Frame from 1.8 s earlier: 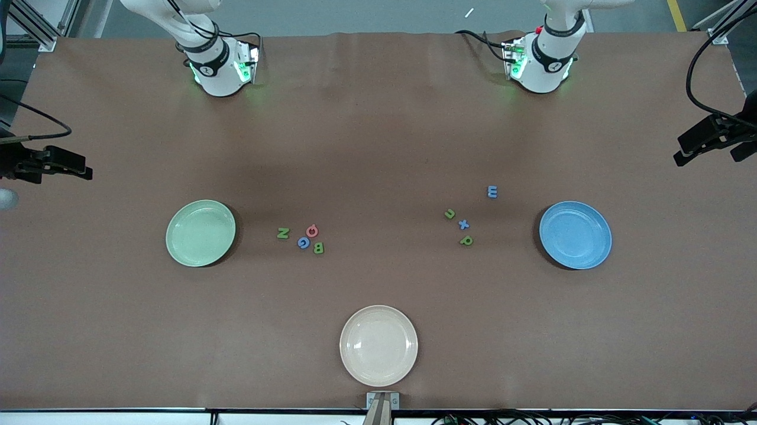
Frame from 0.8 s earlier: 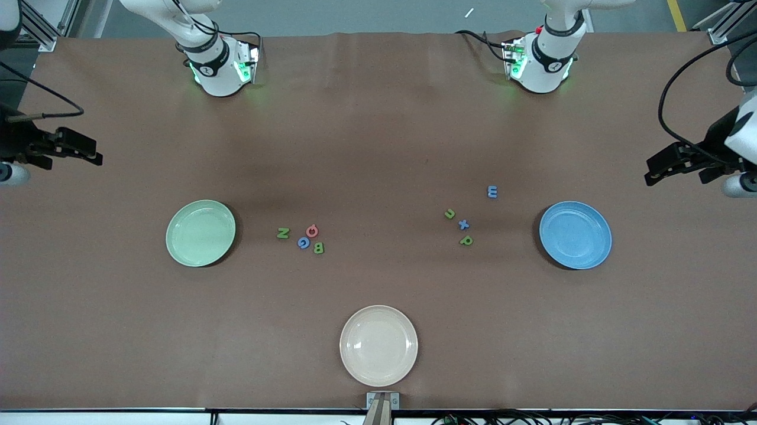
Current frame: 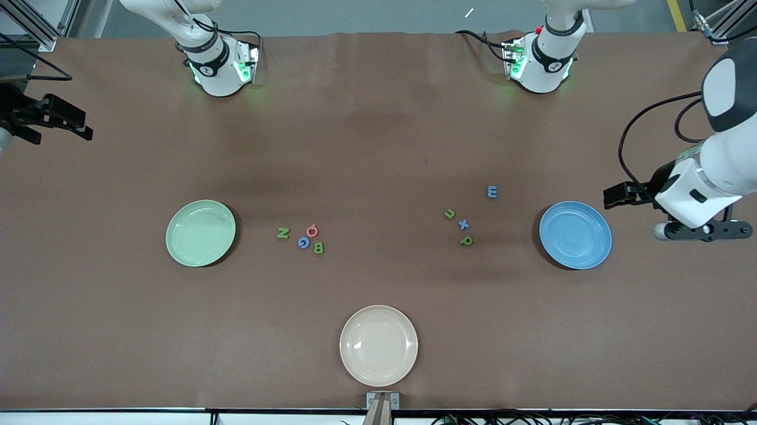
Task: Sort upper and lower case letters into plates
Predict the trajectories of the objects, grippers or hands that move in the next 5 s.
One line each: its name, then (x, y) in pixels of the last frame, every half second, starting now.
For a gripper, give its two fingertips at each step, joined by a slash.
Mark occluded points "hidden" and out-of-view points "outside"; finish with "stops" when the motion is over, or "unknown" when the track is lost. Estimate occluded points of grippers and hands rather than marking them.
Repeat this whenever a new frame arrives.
robot's left gripper: (607, 205)/(652, 205) (569, 200)/(609, 200) (526, 189)/(561, 187) (495, 199)/(527, 197) (479, 198)/(509, 197) (480, 195)/(509, 195) (479, 194)/(506, 194) (479, 195)/(503, 194) stops
robot's right gripper: (43, 140)/(91, 136) (44, 141)/(91, 136) (40, 141)/(88, 137) (32, 168)/(81, 165) (64, 202)/(106, 202) (83, 196)/(120, 200) (161, 218)/(193, 230) (195, 226)/(222, 244) (230, 219)/(244, 248) (255, 223)/(260, 253) (258, 220)/(261, 248)

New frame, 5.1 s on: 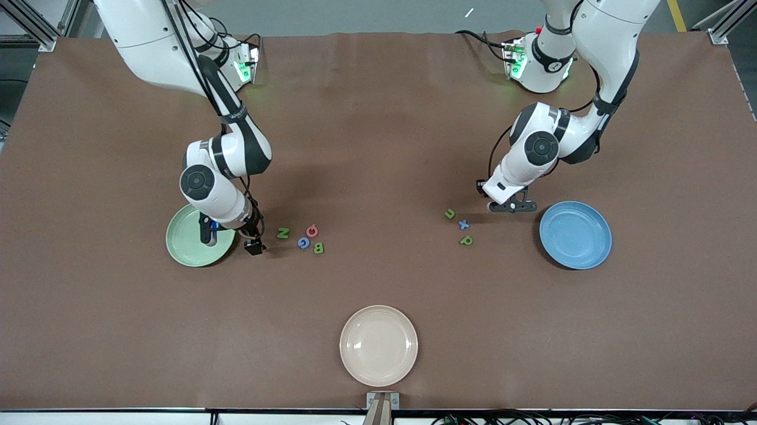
green letter N: (284, 234) (284, 234) (284, 234) (284, 234) (274, 232) (243, 227) (222, 221) (211, 217) stops
robot's left gripper: (485, 195)/(497, 194) (487, 195)/(495, 195) (491, 193)/(499, 193) (542, 194)/(552, 195) (595, 208)/(605, 210) (586, 220)/(596, 222) (581, 227)/(590, 229) (580, 229)/(589, 231) (578, 230)/(601, 234) (565, 230)/(598, 228) (489, 235)/(521, 227)
robot's right gripper: (260, 219)/(263, 248) (278, 217)/(279, 244) (282, 216)/(283, 243) (285, 223)/(286, 240) (284, 224)/(286, 234) (250, 215)/(255, 225) (206, 211)/(211, 220) (210, 209)/(215, 217) (211, 208)/(217, 218) (202, 201)/(218, 226) (234, 205)/(248, 232)

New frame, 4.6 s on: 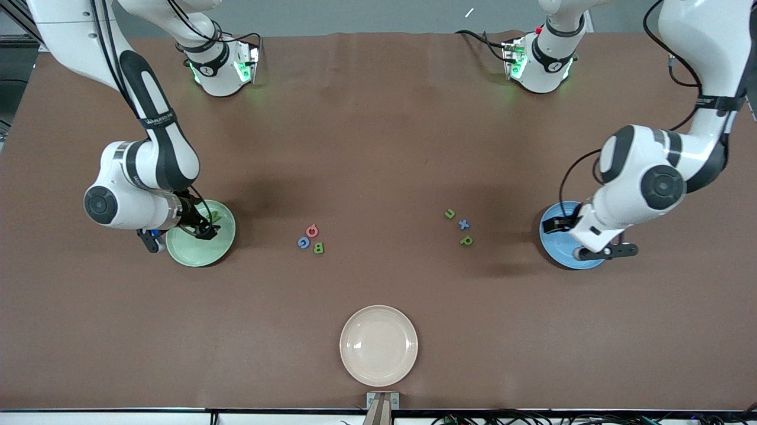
robot's left gripper: (549, 231)/(583, 228) (484, 238)/(517, 231) (464, 249)/(494, 241) (453, 252)/(481, 242) (458, 257)/(485, 246) (455, 254)/(482, 243) (453, 250)/(480, 240) (453, 250)/(479, 240) (452, 249)/(476, 239) stops
robot's right gripper: (201, 203)/(217, 227) (245, 205)/(260, 232) (280, 214)/(293, 240) (295, 216)/(305, 243) (294, 223)/(302, 249) (295, 225)/(302, 250) (297, 229)/(303, 248) (301, 230)/(307, 249) (303, 236)/(306, 246) (286, 229)/(291, 238) (243, 228)/(250, 236)

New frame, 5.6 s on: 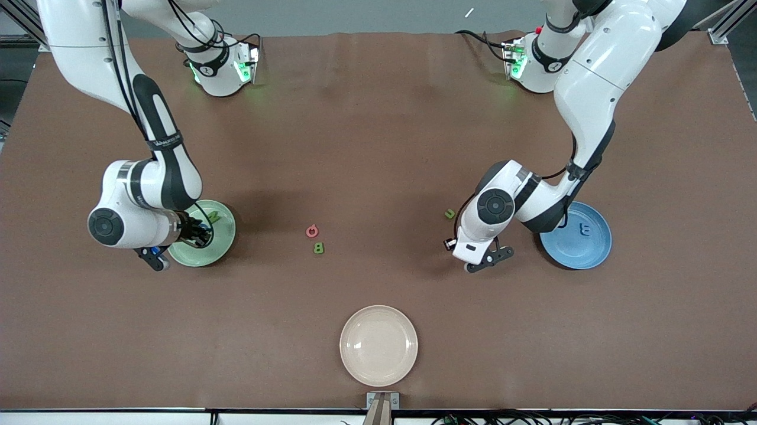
blue letter G: (202, 231) (216, 230) stops
robot's left gripper: (457, 246)/(468, 241) (457, 247)/(468, 242) (486, 241)/(498, 236) (539, 229)/(552, 226) (565, 226)/(578, 225) (570, 227)/(582, 226) (566, 227)/(578, 226) (564, 227)/(581, 225) (539, 225)/(571, 220) (478, 224)/(510, 217) (453, 235)/(482, 225)
robot's right gripper: (201, 224)/(208, 231) (212, 221)/(219, 228) (213, 222)/(222, 230) (202, 215)/(226, 234) (221, 218)/(245, 238) (282, 227)/(312, 236) (298, 239)/(325, 243) (308, 242)/(332, 245) (312, 243)/(329, 245) stops

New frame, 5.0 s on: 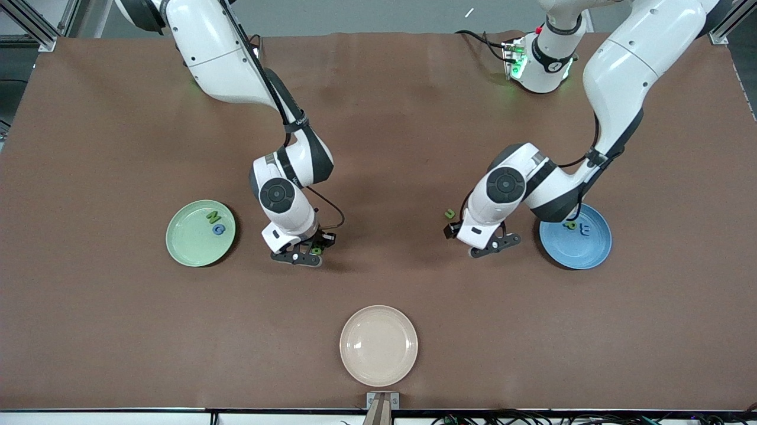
green letter B: (316, 249) (268, 244) (205, 236) (179, 228) (192, 228) stops
robot's left gripper: (454, 236)/(483, 226) (455, 235)/(482, 224) (452, 231)/(479, 221) (454, 228)/(478, 219) (455, 228)/(476, 220) (457, 228)/(473, 221) (459, 227)/(469, 224) (460, 227)/(468, 224) (475, 233)/(483, 229) (527, 231)/(537, 228) (570, 233)/(579, 231)
robot's right gripper: (315, 245)/(323, 246) (266, 239)/(275, 239) (206, 232)/(214, 232) (180, 223)/(187, 223) (188, 223)/(195, 223) (182, 223)/(205, 220) (210, 218)/(240, 223) (264, 218)/(292, 228) (288, 220)/(315, 230) (304, 223)/(328, 232) (308, 224)/(327, 232)

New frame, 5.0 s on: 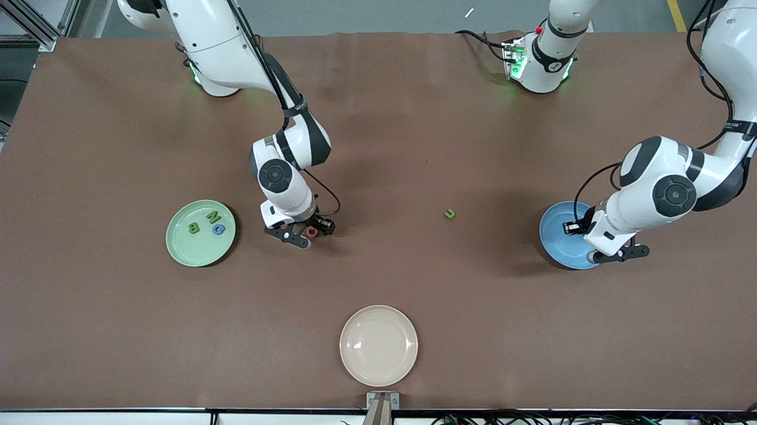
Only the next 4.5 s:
robot's left gripper: (569, 232)/(578, 231) (565, 242)/(574, 240) (567, 246)/(576, 245) (567, 250)/(587, 248) (543, 248)/(574, 242) (490, 237)/(519, 224) (461, 227)/(487, 211) (453, 227)/(476, 209) (445, 224)/(468, 207) (443, 224)/(465, 207)
robot's right gripper: (307, 224)/(327, 232) (313, 227)/(323, 231) (315, 228)/(319, 230) (307, 225)/(326, 233) (298, 228)/(325, 238) (297, 230)/(322, 238) (301, 231)/(319, 237) (303, 232)/(318, 237) (305, 232)/(316, 236) (297, 232)/(308, 236)

